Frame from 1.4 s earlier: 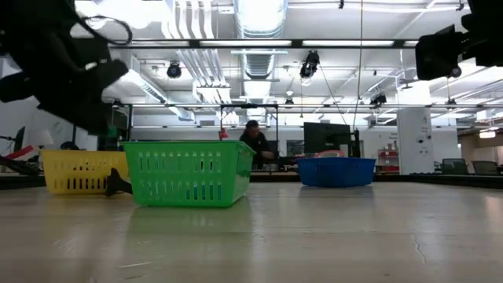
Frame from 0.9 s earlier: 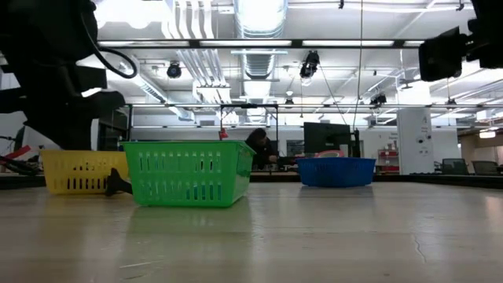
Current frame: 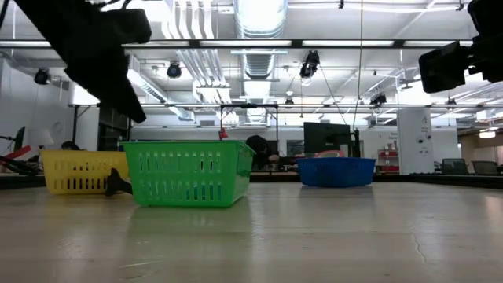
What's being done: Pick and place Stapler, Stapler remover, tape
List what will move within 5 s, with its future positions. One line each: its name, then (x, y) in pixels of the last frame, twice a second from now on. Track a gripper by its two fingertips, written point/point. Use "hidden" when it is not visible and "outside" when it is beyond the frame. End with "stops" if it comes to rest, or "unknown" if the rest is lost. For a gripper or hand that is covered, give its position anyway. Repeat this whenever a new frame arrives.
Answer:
black stapler: (126, 184) (126, 184) (121, 185) (142, 166) (182, 133) (204, 126) (198, 178) (196, 190) stops
robot's left gripper: (137, 114)/(141, 114) (129, 148)/(122, 153) (120, 169)/(114, 174) (121, 151)/(121, 151) (196, 58)/(196, 58) (193, 108)/(193, 107) (205, 91)/(207, 87) (207, 72)/(208, 70) (180, 20)/(180, 20) (138, 35)/(137, 34) (121, 29)/(120, 28)
robot's right gripper: (471, 53)/(430, 67) (471, 53)/(430, 67) (471, 53)/(430, 67) (471, 53)/(430, 67) (471, 53)/(430, 67) (471, 53)/(430, 67) (471, 53)/(430, 67) (471, 53)/(430, 67) (471, 54)/(430, 66) (466, 24)/(426, 41) (456, 21)/(422, 36)

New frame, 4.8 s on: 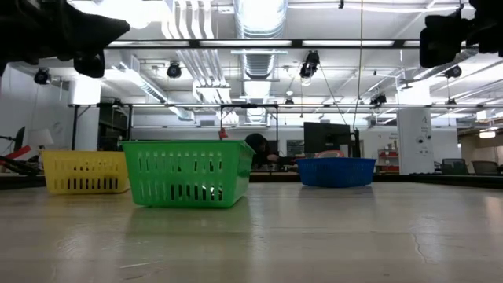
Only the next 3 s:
robot's left gripper: (123, 21)/(121, 20) (118, 31)/(117, 30) (118, 45)/(117, 44) stops
robot's right gripper: (466, 3)/(426, 24) (476, 13)/(434, 29) (465, 46)/(428, 51) stops

